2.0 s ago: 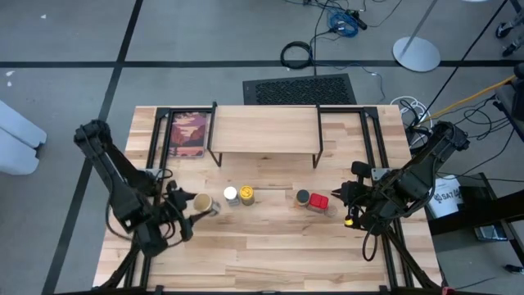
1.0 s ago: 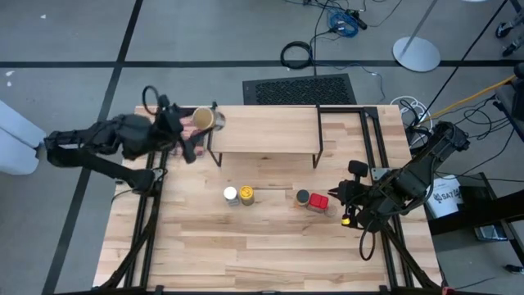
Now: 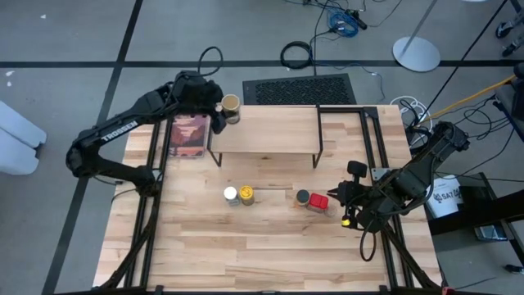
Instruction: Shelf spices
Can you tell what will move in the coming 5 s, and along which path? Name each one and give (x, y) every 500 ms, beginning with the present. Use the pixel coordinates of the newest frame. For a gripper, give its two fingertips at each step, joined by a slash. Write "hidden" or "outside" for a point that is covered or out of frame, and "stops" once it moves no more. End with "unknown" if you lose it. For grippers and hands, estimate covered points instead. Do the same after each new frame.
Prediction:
tan-lidded spice jar: (231, 109) (228, 124) (221, 121) stops
robot's left gripper: (228, 101)/(235, 113) (225, 115)/(230, 127) (219, 112)/(225, 125) (220, 115)/(226, 127) (217, 113)/(225, 128) (217, 108)/(226, 124) (210, 104)/(219, 122) (195, 114)/(199, 135) (194, 135)/(193, 157) (198, 143)/(198, 164) (203, 148)/(202, 169)
robot's right gripper: (328, 193)/(328, 192) (328, 195)/(328, 194) (328, 195)/(328, 194) (328, 195)/(328, 194) (328, 195)/(328, 194) (328, 195)/(328, 194) (327, 195)/(327, 194) (291, 186)/(291, 185) (255, 194)/(254, 188) (247, 203)/(244, 188) (247, 198)/(244, 183)

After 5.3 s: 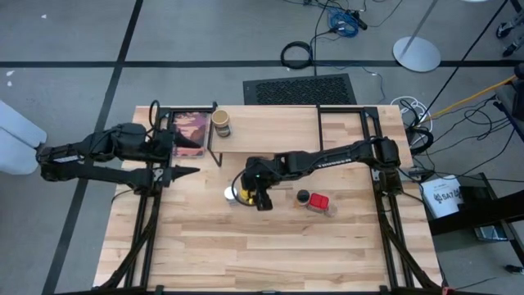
yellow-lidded spice jar: (246, 195) (246, 195) (246, 195) (246, 194) (246, 182) (246, 146) (245, 118) (242, 119) (240, 122) stops
robot's right gripper: (247, 199)/(245, 184) (247, 200)/(245, 186) (245, 200)/(244, 188) (247, 201)/(245, 189) (246, 190)/(244, 176) (245, 150)/(245, 137) (242, 119)/(244, 106) (239, 122)/(241, 110) (238, 123)/(240, 112) stops

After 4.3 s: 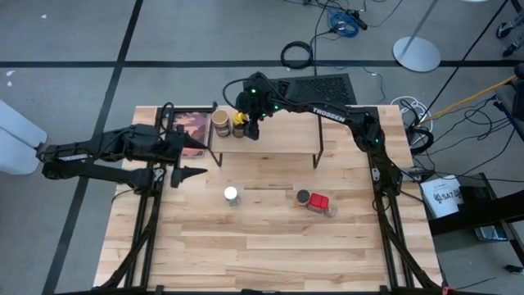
robot's left gripper: (208, 148)/(207, 170) (208, 148)/(207, 170) (208, 149)/(208, 170) (217, 166)/(217, 186) (225, 177)/(228, 198) (229, 183)/(233, 202) (231, 186)/(235, 203) (234, 190)/(237, 200) (237, 189)/(239, 201) (242, 185)/(243, 198) (242, 184)/(244, 197)
robot's right gripper: (237, 126)/(239, 115) (236, 127)/(238, 114) (237, 123)/(239, 109) (246, 129)/(247, 112) (285, 180)/(282, 163) (290, 203)/(287, 186) (288, 211)/(285, 195) (277, 210)/(275, 197) (261, 205)/(260, 192) (252, 201)/(252, 181) (244, 203)/(244, 182)

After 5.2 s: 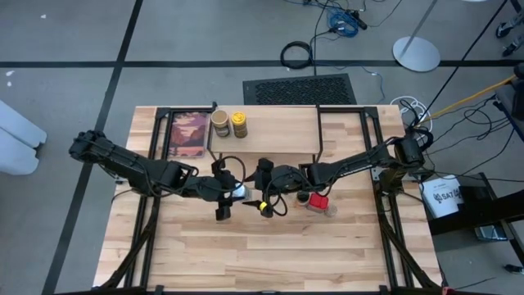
white-lidded spice jar: (241, 193) (241, 192) (242, 191) (242, 190) (246, 175) (253, 138) (255, 114) (252, 119) (253, 122) (253, 125) (254, 126)
robot's left gripper: (242, 184)/(244, 197) (243, 184)/(245, 197) (243, 184)/(245, 197) (247, 178)/(250, 197) (234, 161)/(240, 186) (221, 169)/(226, 193) (229, 182)/(235, 205) stops
robot's right gripper: (243, 202)/(243, 182) (241, 201)/(242, 185) (241, 198)/(241, 187) (241, 198)/(241, 187) (244, 190)/(244, 179) (252, 141)/(254, 129) (254, 121)/(255, 110) (250, 125)/(252, 115) (254, 124)/(255, 115) (254, 129)/(255, 119) (252, 130)/(253, 121)

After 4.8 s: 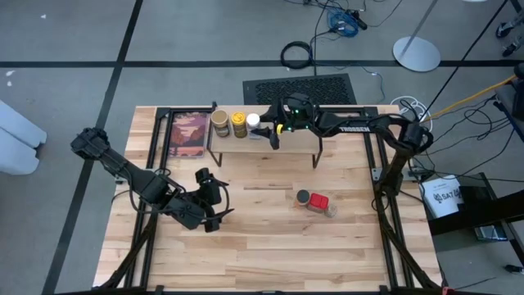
robot's left gripper: (229, 185)/(234, 208) (229, 185)/(234, 208) (229, 185)/(234, 208) (236, 183)/(242, 207) (267, 177)/(269, 202) (288, 181)/(288, 204) (297, 187)/(297, 209) (298, 186)/(298, 208) (300, 183)/(299, 204) (303, 188)/(303, 209) (304, 187)/(304, 208)
robot's right gripper: (252, 130)/(253, 121) (252, 130)/(253, 120) (252, 129)/(254, 114) (285, 125)/(288, 108) (321, 168)/(323, 151) (326, 196)/(329, 181) (330, 204)/(333, 189) stops

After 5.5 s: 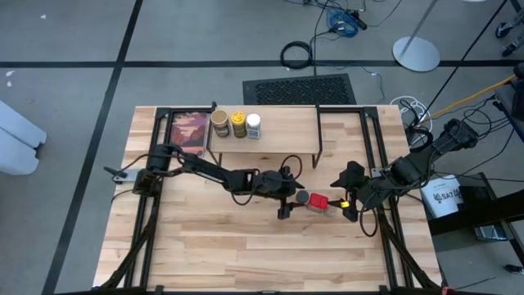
black-lidded spice jar: (302, 198) (302, 197) (301, 197) (297, 187) (294, 183) (294, 184) (293, 184) (292, 171) (291, 159) (286, 137) (279, 117)
robot's left gripper: (304, 188)/(304, 204) (304, 191)/(304, 203) (303, 190)/(303, 201) (300, 180)/(300, 193) (297, 176)/(296, 189) (297, 176)/(296, 189) (296, 176)/(295, 190) (296, 174)/(295, 189) (292, 163)/(292, 189) (257, 138)/(266, 165) (252, 146)/(258, 173)
robot's right gripper: (328, 203)/(331, 187) (328, 203)/(331, 187) (325, 197)/(328, 181) (316, 196)/(320, 178) (302, 194)/(303, 175) (288, 196)/(287, 177) (287, 192)/(287, 180) (287, 191)/(287, 180) (286, 186)/(286, 175) (280, 138)/(283, 126) (266, 125)/(268, 115)

